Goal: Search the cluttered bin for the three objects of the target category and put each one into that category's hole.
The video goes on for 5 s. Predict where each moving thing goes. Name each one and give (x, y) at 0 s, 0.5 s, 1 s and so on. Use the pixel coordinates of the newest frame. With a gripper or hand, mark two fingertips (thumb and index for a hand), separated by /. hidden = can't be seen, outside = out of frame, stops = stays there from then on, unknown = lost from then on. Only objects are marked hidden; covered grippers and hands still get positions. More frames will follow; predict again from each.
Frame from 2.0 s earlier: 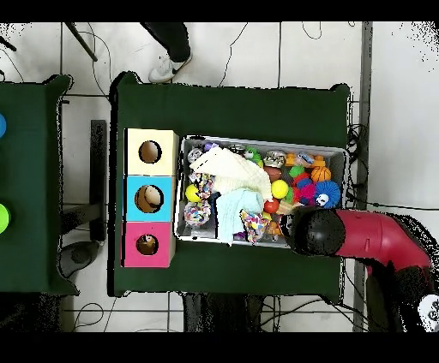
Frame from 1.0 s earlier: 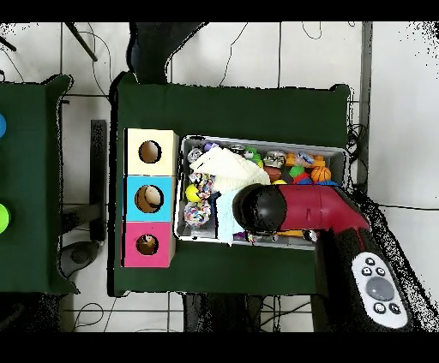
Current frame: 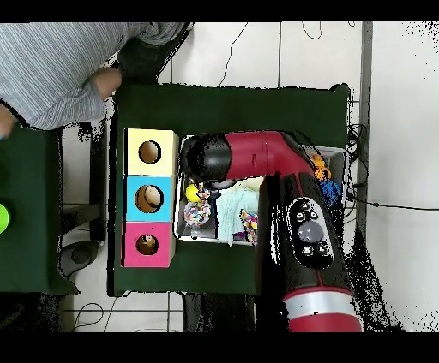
cream cloth: (232, 173) (232, 173) (232, 173) (232, 173) (233, 173) (233, 173) (237, 174) (249, 179) (269, 180) (283, 180) (293, 177)
pink bowl: hidden hidden hidden (0, 204) hidden (0, 226) hidden (0, 210) (0, 210) (0, 209) hidden
human hand: outside outside outside (0, 221)/(0, 240) (0, 221)/(1, 236) (0, 225)/(3, 242) (0, 219)/(0, 233) outside outside outside (0, 264)/(2, 277)
gripper: (219, 167)/(233, 162) (217, 158)/(230, 153) (220, 155)/(234, 152) (223, 157)/(236, 154) (230, 150)/(230, 150) (231, 152)/(231, 152) (236, 170)/(236, 170) (252, 178)/(252, 178) (281, 176)/(281, 176) (297, 177)/(297, 177) (306, 174)/(306, 174)

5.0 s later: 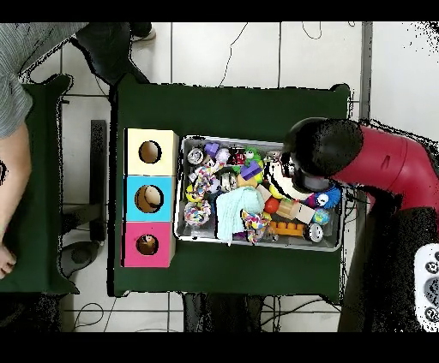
human hand: (0, 264)/(2, 277) outside (0, 171)/(0, 185) outside outside outside (0, 211)/(3, 225) (0, 220)/(2, 237) (0, 223)/(0, 239) (0, 216)/(0, 230) (0, 213)/(1, 225)
gripper: (308, 170)/(308, 170) (307, 165)/(307, 165) (304, 163)/(304, 163) (298, 162)/(304, 162) (288, 163)/(302, 163) (269, 172)/(284, 170) (254, 185)/(268, 182) (252, 195)/(266, 193) (247, 212)/(259, 210) (241, 215)/(253, 215) (245, 216)/(245, 216)

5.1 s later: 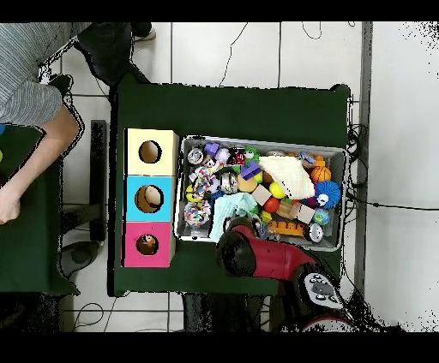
light blue cloth: (232, 214) (228, 212) (229, 204) (233, 198) (232, 195) (224, 191) (219, 187) (221, 187) (230, 187) (257, 186) (270, 179)
multicolored patterned cloth: (252, 225) (250, 225) hidden (254, 214) stops
human hand: (0, 212)/(1, 224) (0, 197)/(1, 212) outside outside outside outside outside outside outside outside outside
gripper: (245, 216)/(245, 216) (239, 213)/(239, 213) (241, 193)/(241, 193) (240, 184)/(241, 184) (240, 184)/(240, 184) (235, 179)/(235, 179) (233, 172)/(233, 172) (235, 175)/(236, 175) (246, 180)/(247, 179) (274, 180)/(274, 180) (288, 174)/(288, 174)

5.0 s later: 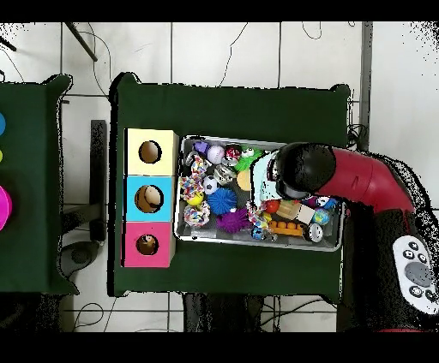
light blue cloth: (270, 179) (268, 173) (264, 169) (262, 166) (262, 163) stops
gripper: (288, 174)/(288, 174) (285, 170)/(286, 170) (282, 167)/(282, 167) (276, 162)/(276, 162) (270, 155)/(283, 155) (271, 155)/(285, 155) (270, 163)/(285, 162) (264, 174)/(280, 172) (259, 178)/(274, 176) (247, 188)/(261, 186) (237, 205)/(250, 202)

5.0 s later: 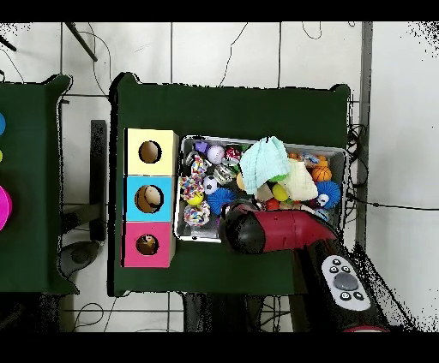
multicolored patterned cloth: (257, 214) (257, 214) (255, 212) (237, 206) (246, 207) (246, 207) (246, 207) (246, 207) hidden hidden hidden
gripper: (237, 205)/(250, 202) (234, 210)/(247, 208) (228, 213)/(241, 211) (208, 218)/(220, 217) (200, 223)/(213, 222) (201, 224)/(213, 223) (201, 222)/(214, 221) (203, 215)/(216, 215) (205, 199)/(218, 199) (206, 199)/(218, 199) (212, 193)/(212, 193)

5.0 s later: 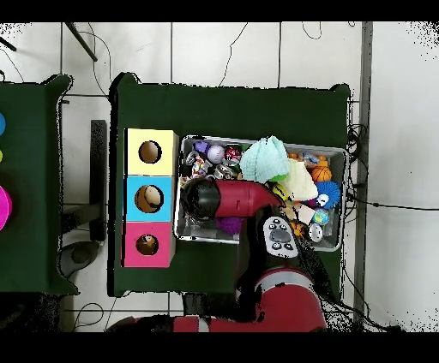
gripper: (212, 193)/(212, 193) (211, 189)/(211, 189) (211, 197)/(211, 197) (220, 201)/(220, 201) (239, 200)/(239, 200) (250, 200)/(250, 200) (252, 199)/(252, 199) (257, 188)/(257, 188) (255, 176)/(271, 177) (253, 171)/(270, 173) (249, 179)/(266, 180)

